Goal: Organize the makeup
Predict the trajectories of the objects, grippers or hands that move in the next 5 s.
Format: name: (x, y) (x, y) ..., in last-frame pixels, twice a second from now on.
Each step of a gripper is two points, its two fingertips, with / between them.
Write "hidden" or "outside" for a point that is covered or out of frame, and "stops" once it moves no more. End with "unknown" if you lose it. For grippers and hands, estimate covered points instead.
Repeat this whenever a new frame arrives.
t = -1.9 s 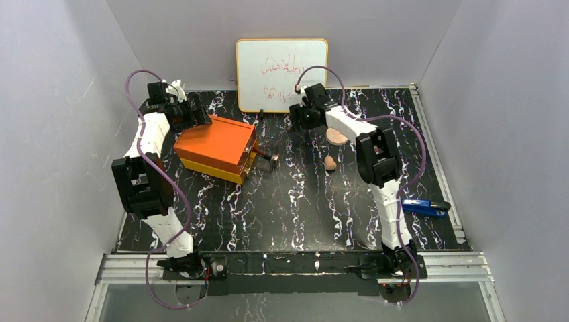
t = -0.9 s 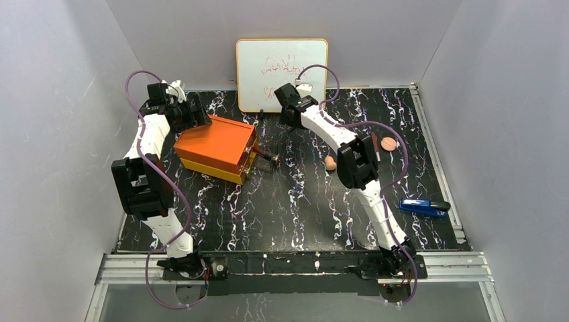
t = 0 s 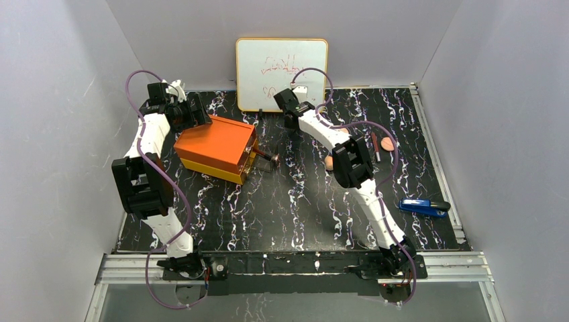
thin black makeup pencil: (291, 133) (293, 133) (298, 138) (301, 155) (301, 147) (272, 129) (275, 154) (268, 156) (264, 155) stops
robot's right gripper: (293, 125)/(299, 125) (296, 125)/(299, 125) (301, 132)/(305, 132) (305, 153)/(309, 153) (303, 145)/(307, 144) (278, 135)/(281, 133) (284, 161)/(287, 159) (276, 159)/(279, 158) (271, 159)/(274, 158) (268, 160)/(276, 156) (276, 154)/(289, 149)

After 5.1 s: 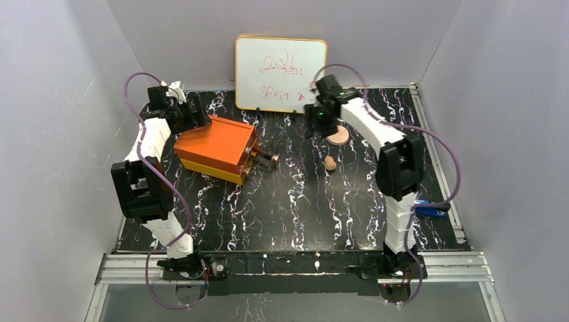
red lip gloss tube: hidden (376, 148) (376, 148) (376, 148) (374, 149) hidden (327, 133) (292, 140) (268, 155) stops
small round pink puff: hidden (389, 143) (390, 144) hidden hidden (440, 171) hidden hidden (439, 170) stops
robot's right gripper: (305, 138)/(320, 137) (359, 129)/(371, 133) (372, 149)/(380, 152) (375, 151)/(383, 155) (377, 154)/(379, 154) (369, 156)/(369, 156) (325, 137)/(325, 137) (295, 154)/(295, 154) (273, 160)/(273, 160) stops

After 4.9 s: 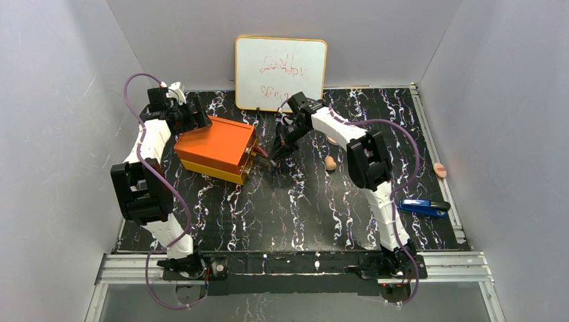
robot's right gripper: (270, 160)/(270, 160) (266, 156)/(267, 157) (261, 152)/(268, 156) (278, 142)/(287, 146) (375, 134)/(395, 146) (411, 149)/(424, 164) (424, 155)/(433, 170) (433, 168)/(436, 179) (440, 161)/(443, 170) (436, 161)/(438, 170) (434, 165)/(435, 171)

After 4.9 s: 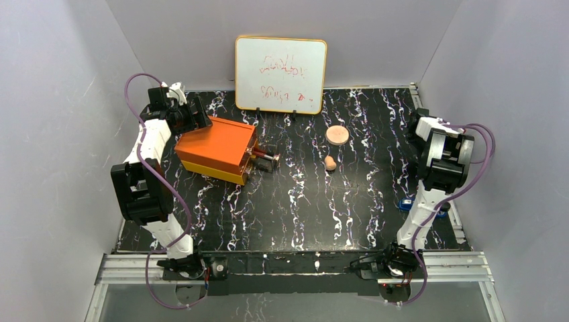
robot's right gripper: (434, 164)/(435, 171) (435, 166)/(436, 173) (438, 170)/(438, 180) (442, 175)/(442, 176) (439, 173)/(439, 173) (443, 164)/(443, 174) (445, 166)/(445, 175) (444, 167)/(445, 173) (442, 169)/(442, 169) (401, 123)/(401, 123) (328, 118)/(328, 118)

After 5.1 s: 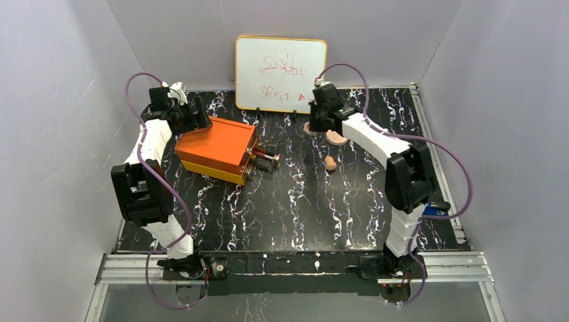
small round pink puff: (310, 128) (300, 160) (302, 158) (304, 157) (304, 157) (304, 157) hidden (304, 157) stops
clear drawer with gold knob: (263, 159) (263, 159) (263, 159) (261, 159) (245, 155) (245, 155) (245, 155) hidden hidden hidden hidden
robot's right gripper: (311, 127)/(311, 127) (298, 158)/(306, 156) (295, 148)/(311, 144) (280, 160)/(296, 157) (263, 151)/(280, 148) (262, 149)/(278, 147) (260, 156)/(278, 152) (246, 187)/(258, 176) (248, 185)/(256, 171) (250, 178)/(256, 164) (248, 174)/(253, 160)

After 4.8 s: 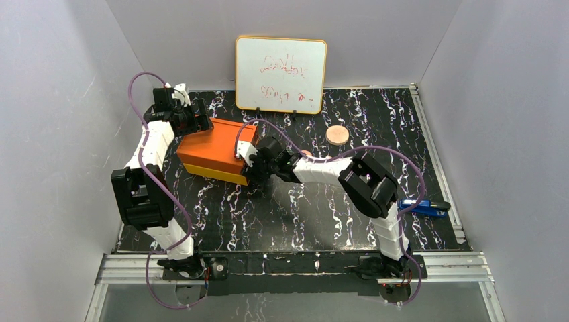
smoky drawer with gold knob: hidden hidden (244, 163) (257, 162) (267, 162) stops
robot's right gripper: (250, 178)/(256, 163) (247, 173)/(252, 158) (247, 168)/(250, 160) (259, 168)/(263, 160) (283, 164)/(286, 159) (285, 156)/(296, 143) (271, 117)/(288, 109) (275, 139)/(292, 132) (263, 142)/(278, 139) (266, 137)/(282, 134) (312, 114)/(332, 114)

